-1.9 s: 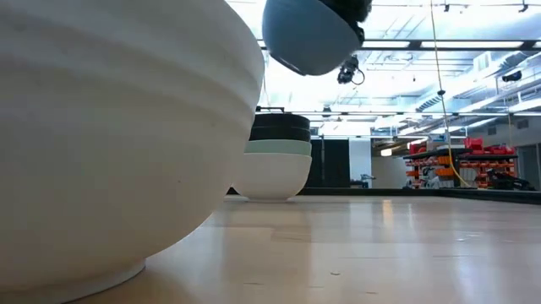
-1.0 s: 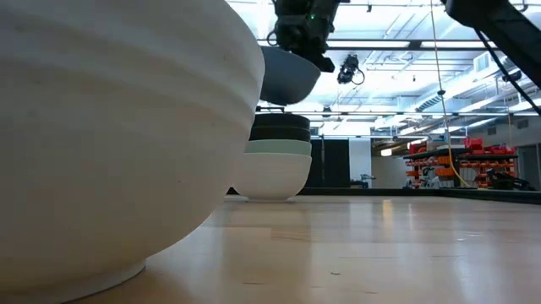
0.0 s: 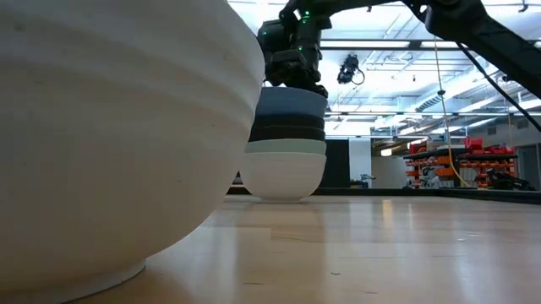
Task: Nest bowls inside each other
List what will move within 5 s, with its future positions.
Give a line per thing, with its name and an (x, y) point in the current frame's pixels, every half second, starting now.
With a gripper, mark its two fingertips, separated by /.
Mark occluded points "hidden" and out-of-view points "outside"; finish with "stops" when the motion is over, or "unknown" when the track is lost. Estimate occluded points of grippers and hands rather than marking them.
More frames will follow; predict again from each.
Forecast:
blue bowl: (283, 115) (283, 127) stops
right gripper: (302, 112)/(309, 113) (296, 121)/(303, 122) (294, 120)/(306, 121) (296, 114)/(307, 114) (298, 101)/(303, 101) outside outside outside outside outside outside

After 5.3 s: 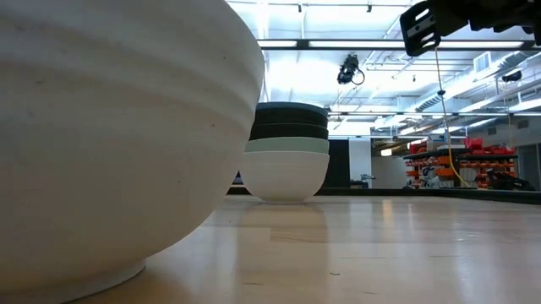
white bowl: (68, 135) (68, 135) (68, 135) (67, 135) (79, 134) (100, 133) (102, 132) (96, 132) (81, 131) (55, 135) (89, 133)
left gripper: outside outside outside outside (114, 90)/(140, 98) (130, 93)/(150, 100) (134, 92)/(150, 99) (130, 90)/(146, 96) (117, 89)/(132, 95) (95, 95)/(108, 100) (117, 103)/(128, 106)
right gripper: outside outside outside outside (422, 2)/(428, 0) (422, 3)/(428, 0) (422, 4)/(428, 1) (422, 6)/(428, 2) (423, 7)/(429, 3) (423, 9)/(429, 6) (423, 13)/(429, 10)

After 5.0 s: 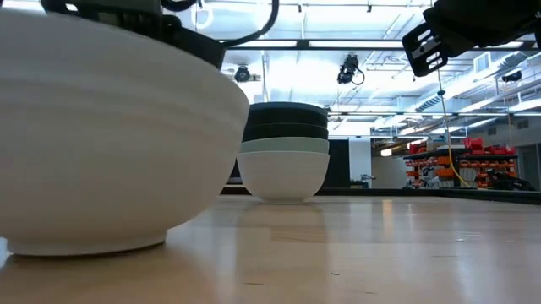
white bowl: (89, 133) (113, 144) (153, 100) (227, 21) (261, 10) (271, 32) (279, 66) (281, 96) (281, 109) (281, 112) (283, 116)
left gripper: (117, 103)/(128, 106) (136, 121)/(145, 123) (167, 84)/(175, 85) (217, 14)/(224, 15) (239, 5)/(245, 4) (247, 28)/(254, 25) (253, 62)/(260, 60) (254, 92)/(261, 90) (254, 104)/(261, 102) (254, 106)/(261, 105) (254, 105)/(271, 104)
right gripper: (423, 13)/(429, 10) (423, 15)/(429, 11) (424, 16)/(430, 13) (425, 17)/(431, 13) (423, 17)/(429, 14) (421, 22)/(427, 18) (421, 26)/(427, 23) (428, 24)/(433, 21) (432, 22)/(438, 19) stops

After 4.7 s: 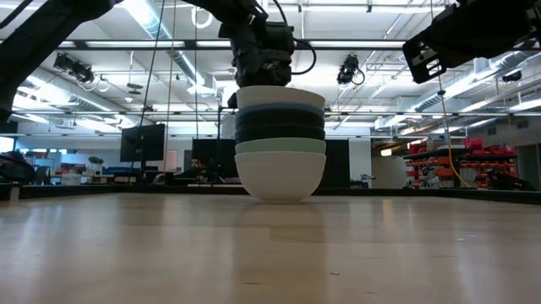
left gripper: (254, 107)/(261, 106) (254, 103)/(274, 103) (252, 95)/(273, 96) (250, 92)/(269, 92) (250, 93)/(272, 94) (247, 93)/(274, 94) (248, 90)/(275, 93) (253, 88)/(277, 93) (259, 101)/(278, 105) (262, 100)/(278, 104) (262, 70)/(278, 75)
right gripper: (432, 22)/(438, 19) (432, 22)/(438, 19) (432, 22)/(438, 19) (432, 22)/(438, 19) (432, 22)/(438, 19) (432, 24)/(438, 21) (434, 34)/(440, 30) (434, 34)/(440, 30) (434, 34)/(440, 30) (434, 33)/(440, 29) (428, 27)/(434, 23)

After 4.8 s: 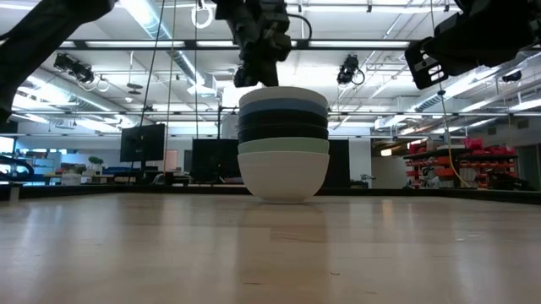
left gripper: (260, 85)/(276, 91) (266, 39)/(283, 43) outside outside (277, 12)/(283, 14) (255, 10)/(262, 9) outside outside outside outside outside
right gripper: (434, 31)/(440, 27) (416, 18)/(423, 14) outside outside outside outside outside outside outside outside outside

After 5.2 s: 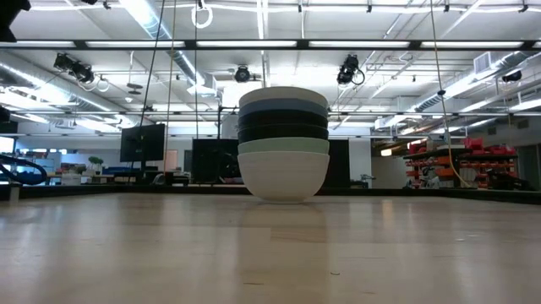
left gripper: outside outside outside outside outside outside outside (115, 7)/(118, 6) (125, 24)/(127, 20) (144, 53)/(145, 49) (150, 76)/(150, 71)

